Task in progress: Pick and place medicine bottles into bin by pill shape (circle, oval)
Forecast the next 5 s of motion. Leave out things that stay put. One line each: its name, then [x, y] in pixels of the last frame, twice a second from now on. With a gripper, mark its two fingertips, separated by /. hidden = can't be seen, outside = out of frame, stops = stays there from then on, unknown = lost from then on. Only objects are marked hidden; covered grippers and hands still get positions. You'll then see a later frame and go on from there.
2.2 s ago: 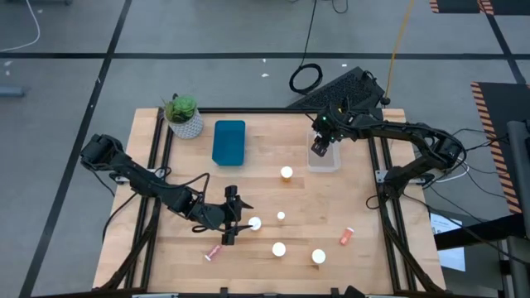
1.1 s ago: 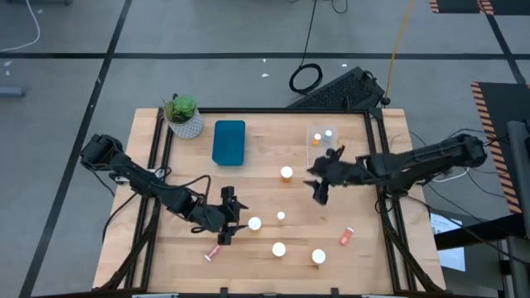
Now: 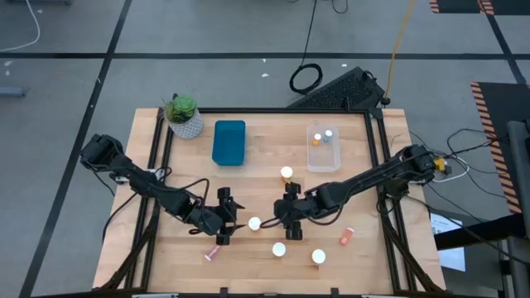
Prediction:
robot's left gripper: [245, 209]/[245, 225] [242, 215]/[241, 231] [226, 210]/[224, 226] [224, 204]/[224, 222] [226, 204]/[226, 222] [227, 204]/[226, 222] [227, 204]/[226, 222] [227, 204]/[226, 221] [227, 201]/[228, 218] [228, 198]/[229, 216] [231, 197]/[233, 214]
robot's right gripper: [279, 220]/[280, 208] [278, 222]/[279, 209] [276, 221]/[277, 208] [280, 221]/[281, 209] [280, 220]/[280, 212] [279, 218]/[279, 210] [280, 220]/[281, 210] [280, 220]/[280, 211] [284, 215]/[284, 208] [301, 181]/[302, 174] [318, 146]/[321, 141]

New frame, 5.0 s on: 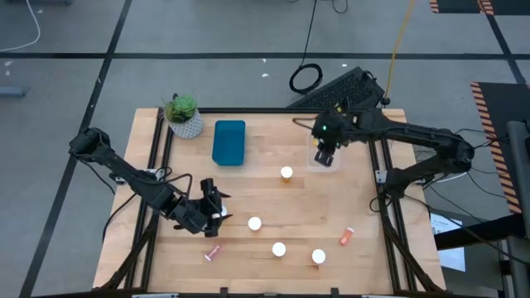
robot's left gripper: [231, 197]/[233, 214] [231, 197]/[233, 214] [232, 197]/[234, 215] [232, 197]/[234, 215] [232, 197]/[234, 215] [228, 210]/[229, 228] [213, 233]/[214, 251] [207, 246]/[212, 263] [206, 247]/[213, 262] [207, 250]/[212, 259] [203, 244]/[206, 250]
robot's right gripper: [318, 146]/[321, 141] [323, 147]/[326, 142] [324, 148]/[328, 144] [325, 149]/[329, 143] [323, 147]/[329, 140] [316, 165]/[321, 155] [316, 173]/[320, 163] [312, 172]/[316, 161] [309, 170]/[312, 158] stops

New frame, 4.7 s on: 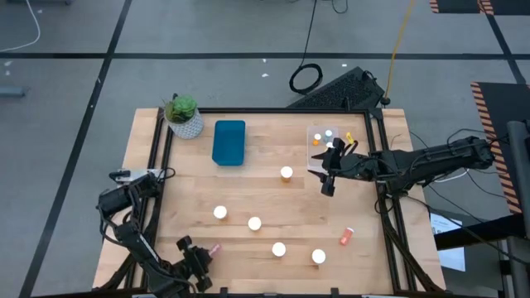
small pink bottle with white cap: [213, 252] [206, 243] [222, 221] [239, 208] [244, 203] [246, 203] [250, 203] [252, 203] [257, 202] [267, 198] [273, 193]
robot's left gripper: [207, 249]/[210, 256] [202, 239]/[205, 246] [214, 219]/[215, 227] [241, 203]/[241, 211] [242, 200]/[242, 208] [241, 200]/[241, 208] [246, 200]/[246, 208] [248, 199]/[248, 207] [251, 191]/[252, 209] [242, 182]/[246, 201] [259, 177]/[264, 197]
robot's right gripper: [308, 170]/[312, 158] [298, 175]/[301, 163] [276, 195]/[276, 181] [258, 203]/[258, 190] [258, 204]/[258, 190] [258, 207]/[257, 193] [256, 209]/[255, 196] [255, 206]/[255, 199] [259, 203]/[259, 197] [271, 202]/[270, 196] [279, 194]/[279, 187]

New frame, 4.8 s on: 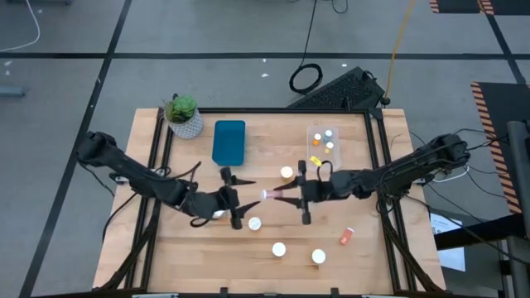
small pink bottle with white cap: [272, 195] [276, 189] [280, 185] [280, 185] [279, 184] [278, 183] [278, 184] [280, 181] [281, 178] [277, 176] [272, 175]
robot's left gripper: [257, 183]/[260, 201] [267, 177]/[269, 198] [277, 173]/[278, 195] [281, 177]/[281, 193] [281, 178]/[280, 194] [282, 180]/[281, 194] [282, 182]/[281, 191] [284, 179]/[283, 187] [283, 175]/[283, 182] [278, 173]/[278, 180] [271, 172]/[272, 178]
robot's right gripper: [275, 197]/[274, 190] [283, 191]/[282, 184] [282, 189]/[282, 182] [282, 188]/[282, 181] [282, 186]/[282, 179] [281, 186]/[281, 179] [281, 186]/[281, 179] [279, 186]/[280, 173] [289, 182]/[293, 166] [287, 174]/[291, 161] [277, 172]/[280, 161]

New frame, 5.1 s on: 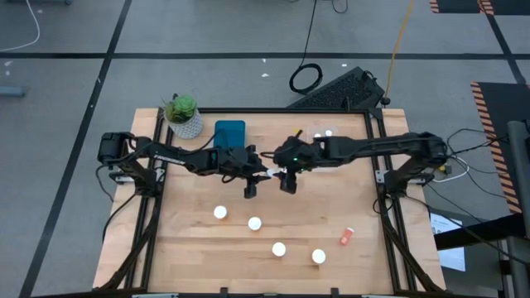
small pink bottle with white cap: [271, 175] [268, 175] [268, 175] hidden hidden hidden hidden hidden hidden hidden [316, 153]
robot's right gripper: [274, 174]/[276, 163] [268, 179]/[269, 168] [266, 180]/[267, 171] [266, 178]/[267, 172] [268, 179]/[269, 172] [287, 170]/[288, 164] [310, 150]/[311, 145] [315, 150]/[318, 145] [315, 154]/[317, 149] [314, 155]/[317, 147] [318, 155]/[322, 146]

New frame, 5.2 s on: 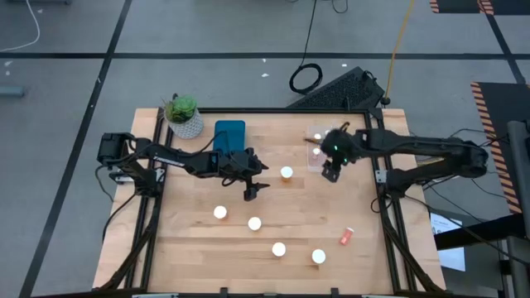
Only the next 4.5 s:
small coral red bottle with white cap: [346, 236] hidden hidden hidden hidden hidden [335, 225] [309, 206] [296, 201] [293, 200]
robot's left gripper: [268, 169]/[270, 185] [268, 169]/[269, 185] [268, 171]/[269, 187] [268, 170]/[270, 187] [268, 172]/[271, 188] [269, 172]/[272, 188] [277, 180]/[279, 199] [281, 189]/[282, 208] [285, 189]/[285, 210] [290, 192]/[291, 207]
robot's right gripper: [322, 166]/[327, 157] [334, 211]/[335, 201] [350, 236]/[349, 224] [354, 237]/[348, 224] [351, 239]/[345, 230] [349, 239]/[346, 232] [337, 236]/[337, 231] [306, 212]/[307, 207] [294, 205]/[295, 200] [291, 204]/[291, 198]

